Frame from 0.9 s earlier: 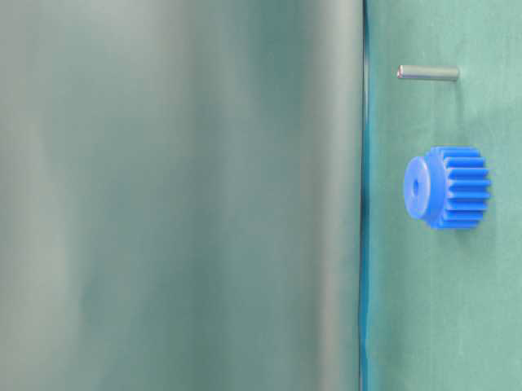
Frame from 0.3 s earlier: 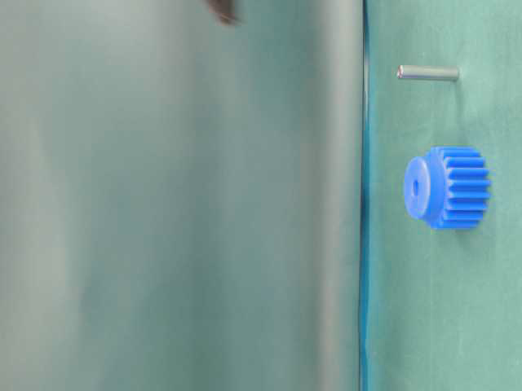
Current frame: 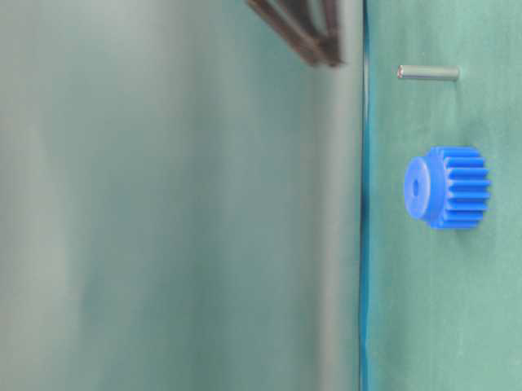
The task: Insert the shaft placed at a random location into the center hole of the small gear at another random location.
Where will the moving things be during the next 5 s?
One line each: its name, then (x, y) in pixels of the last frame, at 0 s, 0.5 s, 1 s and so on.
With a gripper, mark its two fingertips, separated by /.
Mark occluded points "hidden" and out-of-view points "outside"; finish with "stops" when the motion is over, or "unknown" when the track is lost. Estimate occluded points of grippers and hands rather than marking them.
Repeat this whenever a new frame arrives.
silver metal shaft: (428, 72) (428, 72) (425, 70) (366, 71) (345, 82) (337, 155) (350, 186) (393, 188) (413, 188) (435, 186) (435, 186)
black and white gripper: (335, 64)/(315, 62) (417, 84)/(393, 78) (408, 84)/(400, 82) (344, 83)/(337, 81) (323, 97)/(317, 95) (315, 171)/(310, 168) (326, 203)/(321, 199) (370, 207)/(364, 202) (390, 204)/(384, 200) (410, 201)/(404, 197) (411, 201)/(404, 197)

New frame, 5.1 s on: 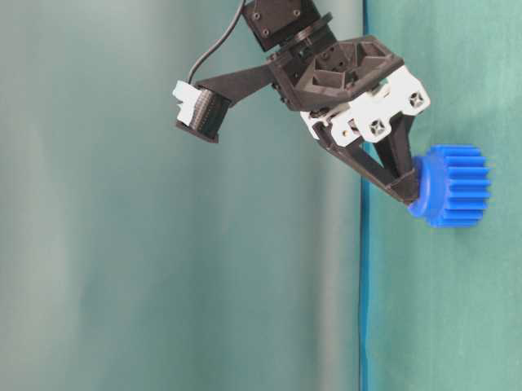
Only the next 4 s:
black and white gripper: (411, 201)/(405, 197) (420, 208)/(391, 193) (344, 219)/(322, 205) (304, 156)/(287, 150) (297, 56)/(281, 62) (299, 53)/(282, 60) stops

